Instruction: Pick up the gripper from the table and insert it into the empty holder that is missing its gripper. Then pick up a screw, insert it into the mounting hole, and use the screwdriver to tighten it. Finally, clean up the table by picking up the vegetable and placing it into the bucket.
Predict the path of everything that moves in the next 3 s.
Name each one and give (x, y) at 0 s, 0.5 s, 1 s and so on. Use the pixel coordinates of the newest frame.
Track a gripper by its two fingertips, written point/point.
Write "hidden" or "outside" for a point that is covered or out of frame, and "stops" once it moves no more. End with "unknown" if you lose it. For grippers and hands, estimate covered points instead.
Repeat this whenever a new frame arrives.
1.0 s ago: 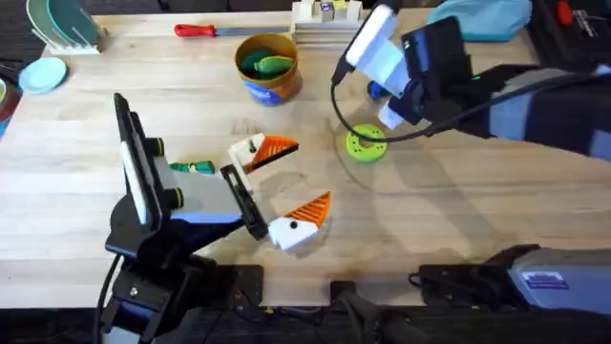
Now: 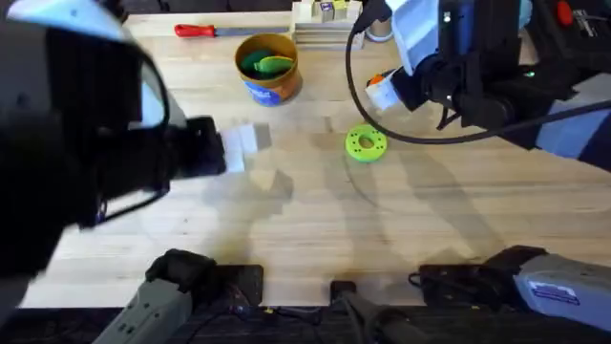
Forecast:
green toy vegetable: hidden (188, 169) (190, 171) (192, 173) (221, 88) (254, 32) (254, 61)
left gripper: (208, 172)/(229, 132) (177, 177)/(212, 139) (176, 178)/(206, 150) (183, 178)/(201, 163) (210, 89)/(227, 80) (244, 29)/(265, 26) (244, 54)/(273, 54)

